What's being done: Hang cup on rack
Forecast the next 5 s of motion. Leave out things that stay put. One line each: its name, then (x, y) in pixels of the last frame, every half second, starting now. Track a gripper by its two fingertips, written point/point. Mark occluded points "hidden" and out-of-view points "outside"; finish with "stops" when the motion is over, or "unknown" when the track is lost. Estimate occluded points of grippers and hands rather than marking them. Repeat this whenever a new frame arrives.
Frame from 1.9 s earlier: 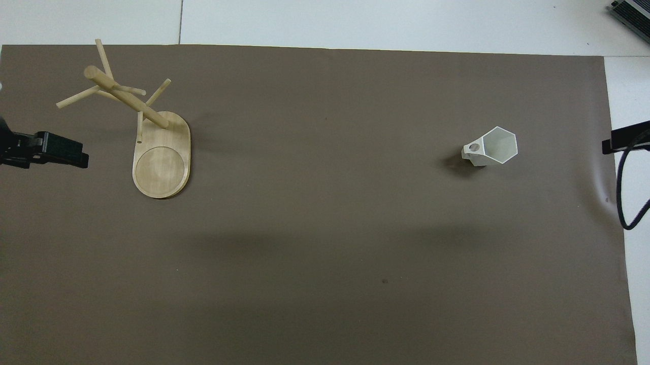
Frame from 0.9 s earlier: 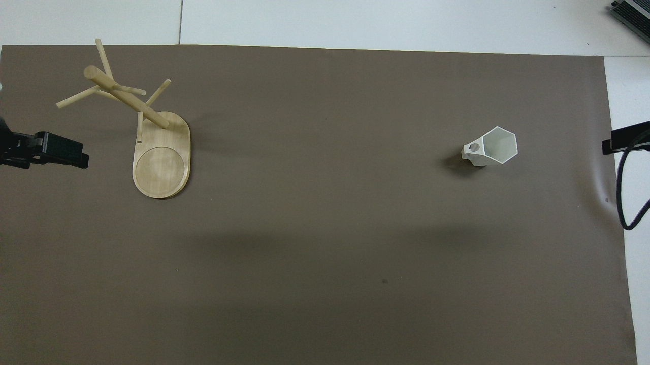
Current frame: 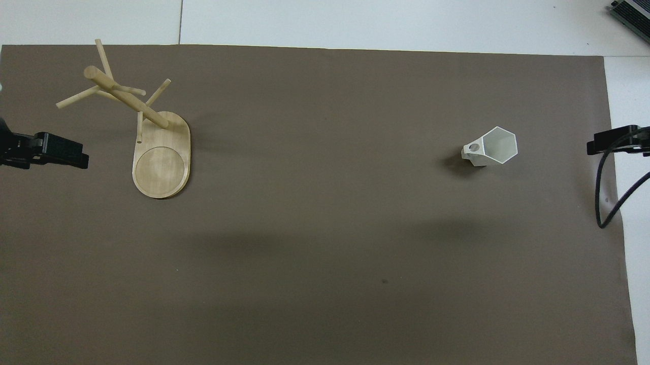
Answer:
white faceted cup: (491, 148) (491, 148) (491, 148) (491, 148) (491, 148) (493, 147) (497, 147) (518, 138) (500, 135) (438, 144) (378, 155)
robot's left gripper: (78, 161)/(21, 162) (78, 161)/(21, 162) (78, 161)/(21, 162) (78, 161)/(21, 162) (78, 161)/(21, 161) (67, 166)/(8, 167) (65, 168)/(5, 168) (64, 168)/(4, 168) (70, 170)/(10, 169) (91, 160)/(33, 156) (131, 159)/(79, 144)
robot's right gripper: (643, 149)/(591, 148) (590, 145)/(545, 145) (552, 132)/(513, 133) (534, 140)/(497, 141) (529, 143)/(496, 144) (515, 144)/(506, 144) (513, 144)/(511, 144) (540, 130)/(538, 130) (528, 135)/(526, 135) (458, 138)/(457, 138) (405, 151)/(404, 150)

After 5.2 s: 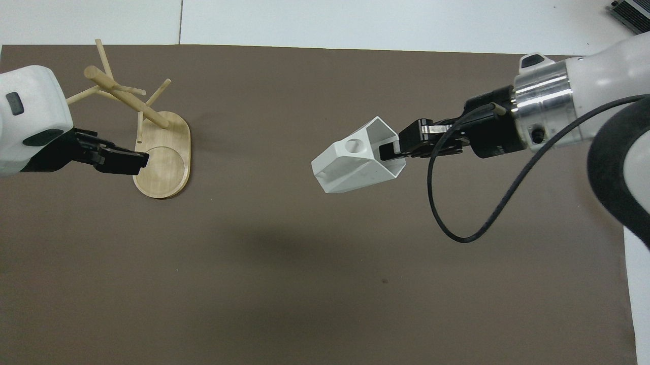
white faceted cup: (360, 158) (316, 161) (296, 153) (274, 161) (269, 164) (269, 164) (268, 163) (267, 163) (266, 163) (259, 160) (243, 153)
robot's left gripper: (139, 159)/(90, 138) (151, 175)/(115, 138) (176, 206)/(152, 162) (216, 228)/(201, 180) (239, 230)/(226, 181) (246, 208)/(232, 160) (253, 203)/(238, 155) (255, 195)/(243, 160) (254, 195)/(243, 160) (255, 195)/(243, 161) (239, 189)/(224, 158)
robot's right gripper: (381, 154)/(380, 154) (339, 157)/(338, 157) (319, 150)/(318, 150) (299, 159)/(297, 158) (295, 162)/(294, 161) (295, 161)/(294, 161) (293, 163)/(292, 162) (293, 161)/(292, 161) (293, 161)/(292, 161) (295, 163)/(282, 159) (311, 166)/(277, 153)

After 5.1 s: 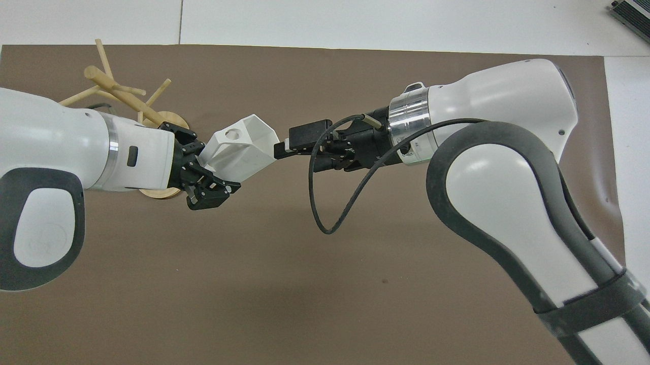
white faceted cup: (240, 151) (207, 136) (201, 125) (177, 113) (164, 103) (158, 97) (149, 94) (145, 96) (142, 99) (142, 102) (147, 101)
robot's left gripper: (233, 186)/(216, 157) (210, 170)/(185, 153) (210, 155)/(182, 146) (193, 141)/(164, 141) (178, 129)/(150, 131) (179, 121)/(152, 124) (168, 117)/(142, 122) (166, 119)/(140, 125) (159, 118)/(135, 127) (162, 124)/(137, 133) (140, 119)/(106, 132)
robot's right gripper: (311, 165)/(276, 153) (335, 157)/(296, 159) (410, 128)/(366, 139) (539, 116)/(490, 117) (630, 118)/(576, 114) (639, 145)/(585, 139) (637, 154)/(584, 149) stops

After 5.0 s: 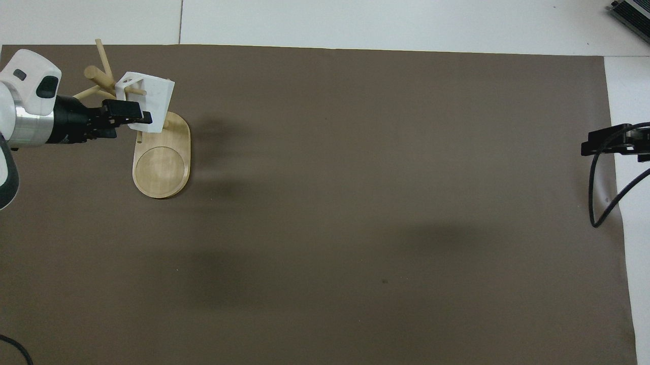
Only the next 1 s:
robot's left gripper: (142, 118)/(109, 131) (100, 146)/(56, 152) (55, 143)/outside

